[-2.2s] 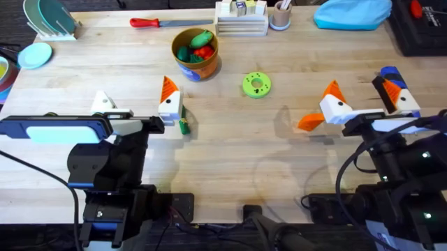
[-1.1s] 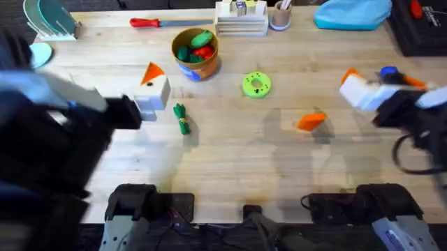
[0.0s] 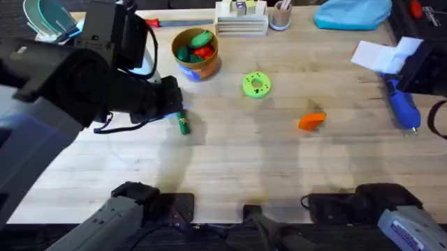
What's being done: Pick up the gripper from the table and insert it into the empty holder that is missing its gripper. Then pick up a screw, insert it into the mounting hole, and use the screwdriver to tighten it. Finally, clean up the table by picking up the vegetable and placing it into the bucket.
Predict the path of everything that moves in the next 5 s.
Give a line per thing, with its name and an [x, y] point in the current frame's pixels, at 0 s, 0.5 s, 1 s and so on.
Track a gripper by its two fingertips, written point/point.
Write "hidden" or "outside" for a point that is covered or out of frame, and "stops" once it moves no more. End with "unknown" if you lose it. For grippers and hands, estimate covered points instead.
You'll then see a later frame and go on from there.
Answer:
left gripper: [164, 80]/[180, 109] [223, 40]/[269, 61] [199, 36]/[267, 40] [164, 48]/[244, 85] [167, 79]/[232, 103] [172, 85]/[233, 109] [177, 90]/[235, 116] [179, 90]/[236, 117] [180, 91]/[237, 119] stops
right gripper: [355, 47]/[397, 42] [355, 47]/[397, 42] [355, 47]/[397, 42] [355, 48]/[397, 42] [355, 49]/[397, 43] [355, 49]/[397, 43] [355, 49]/[397, 43] [335, 77]/[370, 63] [315, 105]/[344, 83] [299, 127]/[322, 100] [302, 128]/[318, 107]

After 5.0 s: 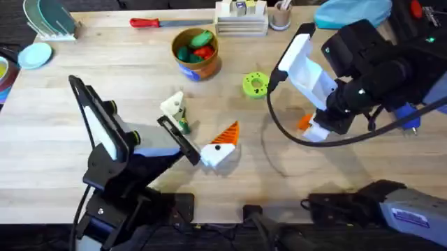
orange gripper finger: [312, 121] [312, 121] [290, 113] [269, 105] [247, 97] [229, 100] [216, 107] [207, 109] [204, 113] [205, 113] [207, 115]
left gripper: [182, 91]/[237, 121] [182, 91]/[237, 121] [182, 91]/[237, 121] [182, 91]/[237, 121] [182, 91]/[237, 121] [186, 93]/[241, 126] [194, 97]/[245, 136] [195, 98]/[245, 138] [198, 101]/[246, 142] [203, 103]/[246, 143] [214, 108]/[248, 147]
right gripper: [302, 128]/[318, 107] [305, 123]/[312, 115] [282, 116]/[288, 109] [259, 109]/[264, 104] [236, 102]/[241, 98] [223, 103]/[228, 101] [212, 108]/[218, 107] [203, 110]/[208, 108] [197, 112]/[203, 113] [203, 105]/[211, 108] [223, 90]/[231, 95]

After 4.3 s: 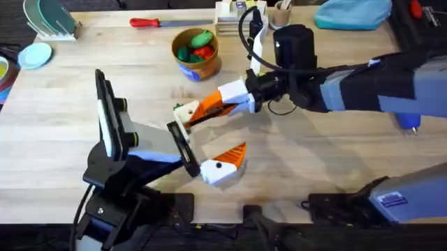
left gripper: [198, 100]/[246, 142] [209, 106]/[247, 145] [220, 112]/[249, 149] [231, 117]/[251, 153] stops
right gripper: [196, 112]/[203, 114] [215, 96]/[223, 100] [235, 81]/[243, 87] [254, 66]/[263, 73] [251, 88]/[264, 77] [252, 91]/[261, 83] [254, 92]/[258, 88] [254, 93]/[258, 90] [251, 77]/[255, 74] [214, 99]/[217, 96] [197, 112]/[200, 109]

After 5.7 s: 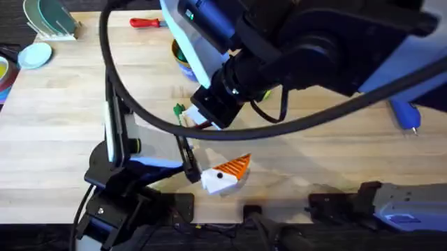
orange gripper finger: [210, 118] [210, 118] [211, 119] [213, 124] [217, 132] [219, 135] stops
small black screw: hidden hidden [198, 117] [200, 122] [203, 131] [205, 135] stops
blue electric screwdriver: [401, 99] [401, 99] [401, 99] [401, 99] [401, 99] [401, 99] [400, 99] [399, 99] [398, 99] [397, 93] [402, 57]
left gripper: [231, 117]/[251, 153] [231, 117]/[251, 153] [232, 117]/[250, 152] [234, 122]/[247, 147] [238, 130]/[242, 139] [240, 133]/[240, 135] stops
right gripper: [196, 117]/[199, 114] [206, 100]/[221, 86] [229, 92]/[253, 69] [297, 122]/[326, 91] [319, 126]/[353, 101] [348, 85]/[378, 67] [371, 67]/[396, 52] [373, 77]/[397, 65] [374, 87]/[399, 78] [384, 79]/[401, 75] [398, 61]/[415, 57]

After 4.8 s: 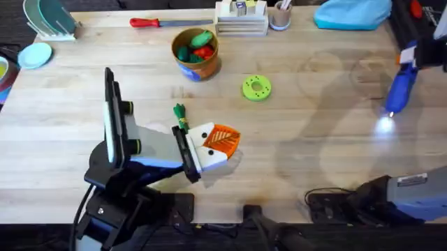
blue electric screwdriver: [403, 78] [401, 27] [343, 20] [264, 33] [208, 49] [197, 59] [193, 67] [193, 65] [193, 65] [193, 67] [213, 63]
right gripper: [398, 61]/[415, 57] outside outside [218, 6]/[234, 0] [189, 17]/[203, 1] [177, 47]/[189, 27] [174, 57]/[184, 38] [173, 52]/[184, 33] [172, 51]/[184, 33] [173, 54]/[184, 36] [194, 50]/[205, 33]

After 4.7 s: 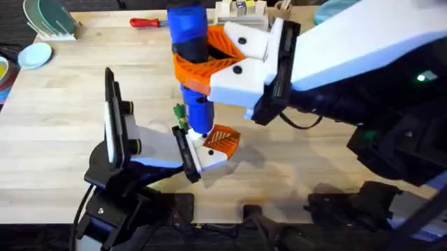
orange gripper finger: [219, 135] [219, 135] [219, 135] [219, 135] [219, 135] [219, 135] [219, 135] [214, 125] [207, 116] hidden hidden
small black screw: [205, 135] [205, 135] [205, 135] [205, 135] [205, 135] [205, 135] [205, 135] [200, 125] [193, 115] hidden hidden
blue electric screwdriver: [193, 68] [226, 60] [259, 52] [290, 48] [315, 64] [341, 79] [361, 91] stops
left gripper: [240, 133]/[240, 135] [240, 133]/[240, 135] [240, 133]/[240, 135] [240, 133]/[240, 135] [240, 133]/[240, 135] [240, 133]/[240, 135] [240, 133]/[240, 135] [235, 124]/[246, 145] [227, 113]/[247, 144] [215, 105]/[235, 133] [200, 97]/[218, 122]
right gripper: [174, 55]/[184, 37] [208, 47]/[219, 30] [242, 40]/[253, 24] [273, 38]/[287, 22] [292, 59]/[315, 37] [311, 79]/[344, 52] [325, 92]/[369, 61] [334, 51]/[378, 41] [344, 26]/[384, 27] [344, 24]/[384, 23] [342, 25]/[382, 22]

